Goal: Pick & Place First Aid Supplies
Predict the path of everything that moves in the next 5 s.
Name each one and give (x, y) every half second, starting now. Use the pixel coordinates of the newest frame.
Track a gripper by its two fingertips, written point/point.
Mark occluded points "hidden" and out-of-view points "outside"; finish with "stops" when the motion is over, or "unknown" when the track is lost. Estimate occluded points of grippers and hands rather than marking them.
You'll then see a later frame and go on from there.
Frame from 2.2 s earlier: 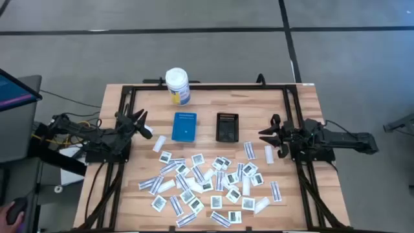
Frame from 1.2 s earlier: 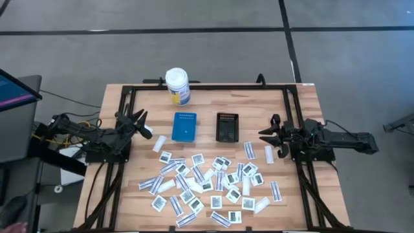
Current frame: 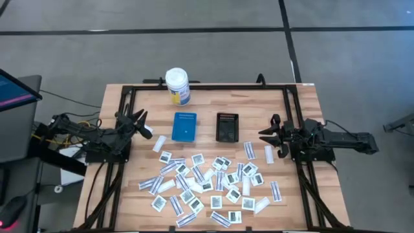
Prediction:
robot's left gripper: (144, 110)/(147, 111) (144, 110)/(147, 111) (144, 110)/(147, 111) (144, 110)/(147, 111) (144, 109)/(147, 111) (144, 108)/(146, 109) (160, 138)/(160, 142) (171, 130)/(172, 133) (154, 128)/(157, 130) (149, 130)/(153, 133) (147, 127)/(154, 130)
robot's right gripper: (259, 137)/(258, 133) (259, 137)/(258, 133) (259, 137)/(258, 133) (259, 137)/(258, 133) (259, 137)/(258, 133) (259, 137)/(258, 133) (259, 137)/(258, 133) (260, 133)/(260, 128) (261, 128)/(261, 124) (235, 130)/(235, 125) (227, 120)/(228, 116)

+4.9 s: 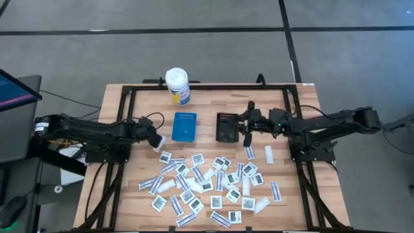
white wrapped bandage: hidden hidden hidden (159, 128) (177, 129) (183, 133) (189, 132) (192, 132) stops
robot's left gripper: (148, 128)/(155, 132) (149, 128)/(154, 131) (153, 129)/(154, 130) (167, 127)/(167, 127) (178, 131)/(178, 131) (187, 133)/(188, 134) (190, 128)/(192, 131) (178, 139)/(179, 142) (161, 135)/(163, 138) stops
robot's right gripper: (227, 122)/(228, 118) (228, 117)/(229, 113) (227, 118)/(228, 114) (227, 120)/(228, 116) (228, 117)/(229, 113) (228, 115)/(229, 111) (227, 117)/(229, 114) (227, 127)/(227, 123) (227, 131)/(227, 127) (227, 125)/(228, 121) (227, 123)/(228, 119)

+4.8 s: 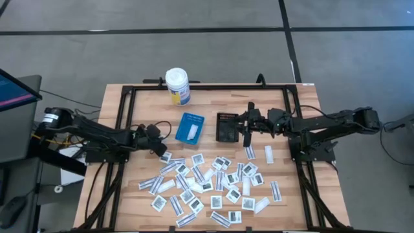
white wrapped bandage: hidden hidden hidden hidden hidden hidden (168, 140) (180, 132) (184, 133) (188, 133) (191, 133)
robot's left gripper: (160, 135)/(162, 138) (162, 137)/(162, 137) (165, 138)/(165, 138) (165, 137)/(166, 139) (162, 133)/(165, 136) (161, 136)/(161, 136) (171, 134)/(171, 134) (185, 124)/(185, 124) (192, 123)/(192, 123) (194, 123)/(196, 126) (192, 150)/(191, 153)

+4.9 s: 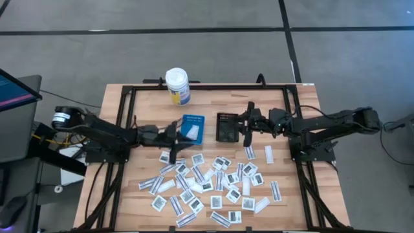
square alcohol wipe packet: (166, 157) (166, 157) (166, 157) (166, 156) (167, 155) (172, 158) (175, 159) (176, 159) (178, 160) (182, 162) (186, 162)
robot's left gripper: (194, 142)/(194, 146) (177, 170)/(176, 174) (163, 161)/(162, 165) (167, 159)/(167, 162) (165, 157)/(165, 160) (169, 160)/(169, 160) (175, 161)/(175, 161) (175, 163)/(175, 166) (175, 161)/(175, 167) (176, 164)/(176, 165) (186, 168)/(186, 168)
robot's right gripper: (227, 123)/(228, 118) (225, 138)/(225, 134) (222, 142)/(222, 138) (221, 136)/(222, 132) (220, 126)/(221, 122) (218, 130)/(219, 125) (218, 133)/(218, 129) (202, 143)/(202, 139) (196, 141)/(196, 136) (196, 141)/(196, 137) (197, 147)/(197, 142)

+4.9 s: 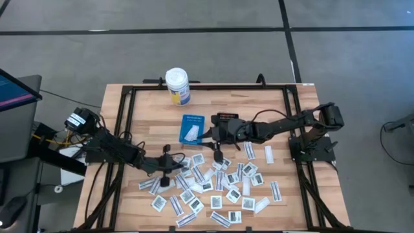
square alcohol wipe packet: (185, 163) (191, 159) (191, 159) (192, 159) hidden hidden hidden hidden hidden hidden (227, 124)
robot's right gripper: (197, 145)/(196, 140) (198, 162)/(197, 158) (191, 165)/(190, 161) (190, 161)/(190, 160) (193, 162)/(193, 162) (211, 137)/(211, 137) (225, 121)/(225, 121) (223, 122)/(223, 122) (222, 124)/(222, 121) (221, 138)/(221, 134) (231, 147)/(231, 144)

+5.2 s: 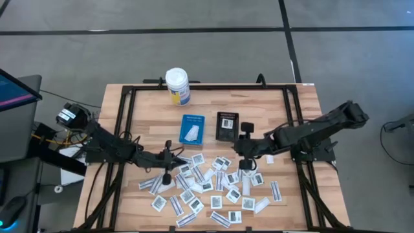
robot's left gripper: (187, 163)/(187, 163) (192, 152)/(192, 153) (195, 155)/(195, 156) stops
robot's right gripper: (231, 147)/(231, 144) (225, 165)/(225, 161) (218, 174)/(218, 168) (220, 174)/(219, 166) (218, 170)/(217, 164) (216, 166)/(216, 160) (217, 168)/(217, 162) (220, 166)/(220, 166) (217, 175)/(217, 175) (219, 172)/(219, 168) (222, 169)/(223, 159)

